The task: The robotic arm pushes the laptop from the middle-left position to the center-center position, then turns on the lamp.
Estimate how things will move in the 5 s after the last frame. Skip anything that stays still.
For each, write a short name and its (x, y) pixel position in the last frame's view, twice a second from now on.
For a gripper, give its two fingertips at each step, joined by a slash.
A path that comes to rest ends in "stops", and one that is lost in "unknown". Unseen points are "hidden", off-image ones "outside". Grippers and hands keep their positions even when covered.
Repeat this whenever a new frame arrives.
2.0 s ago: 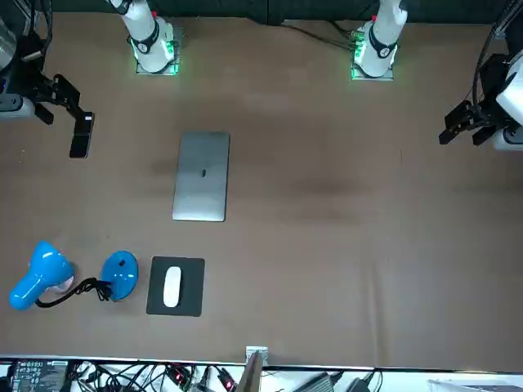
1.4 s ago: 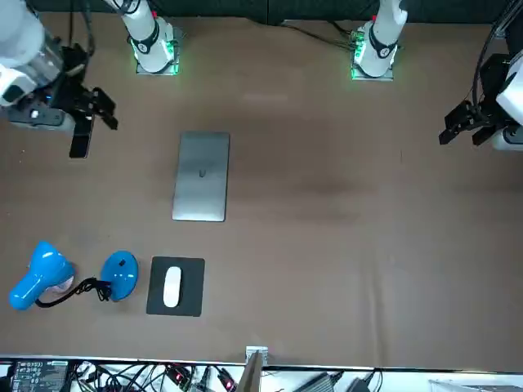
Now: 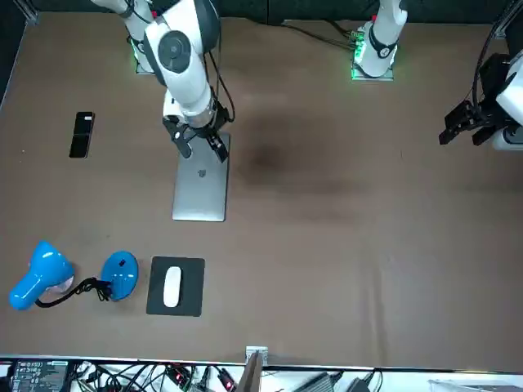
silver closed laptop: (202, 176) (202, 176) (202, 176) (202, 176) (202, 176) (202, 176) (201, 176) (199, 176) (194, 176) (188, 176) (183, 176)
left gripper: (187, 157)/(224, 161) (193, 162)/(225, 170) (197, 169)/(225, 178) (201, 176)/(225, 187) (202, 175)/(228, 186) (203, 174)/(229, 186) (201, 176)/(226, 188) (198, 176)/(222, 189) (193, 176)/(216, 189) (186, 175)/(210, 188) (182, 175)/(205, 188)

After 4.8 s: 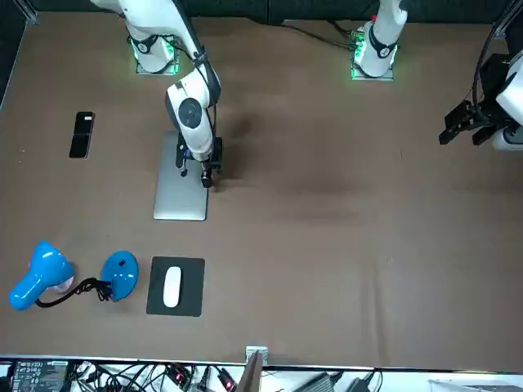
silver closed laptop: (185, 176) (182, 176) (178, 176) (174, 176) (169, 176) (162, 176) (156, 175) (152, 175) stops
left gripper: (183, 175)/(207, 187) (180, 175)/(204, 188) (177, 176)/(201, 189) (172, 176)/(197, 190) (166, 176)/(190, 191) (159, 175)/(183, 191) (152, 174)/(177, 190) (147, 173)/(172, 189) (145, 173)/(170, 187) (140, 193)/(174, 200) (146, 217)/(180, 215)

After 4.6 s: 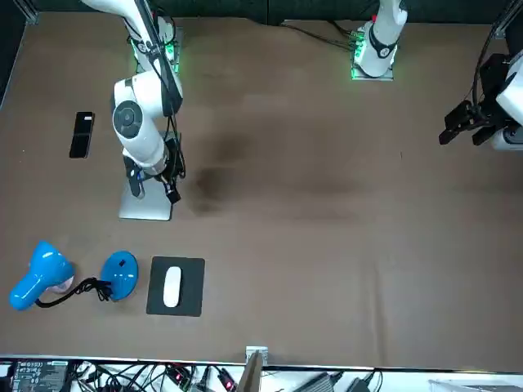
left gripper: (140, 197)/(175, 203) (146, 220)/(178, 217) (141, 236)/(167, 233) (136, 252)/(156, 249) (124, 261)/(141, 256) (121, 265)/(136, 260) (119, 265)/(133, 261) (119, 266)/(132, 261) (117, 266)/(130, 261) (118, 267)/(132, 262) (120, 262)/(136, 257)

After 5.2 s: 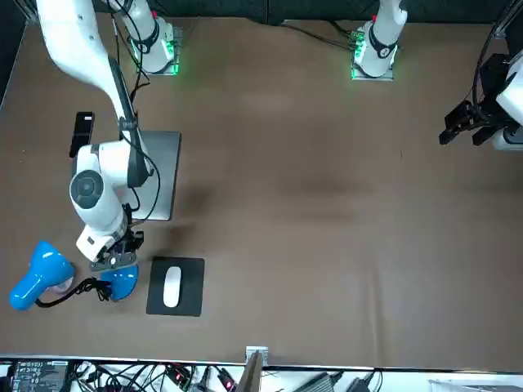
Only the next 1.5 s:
left gripper: (119, 258)/(137, 252) (106, 229)/(127, 227) (86, 192)/(108, 190) (61, 163)/(91, 160)

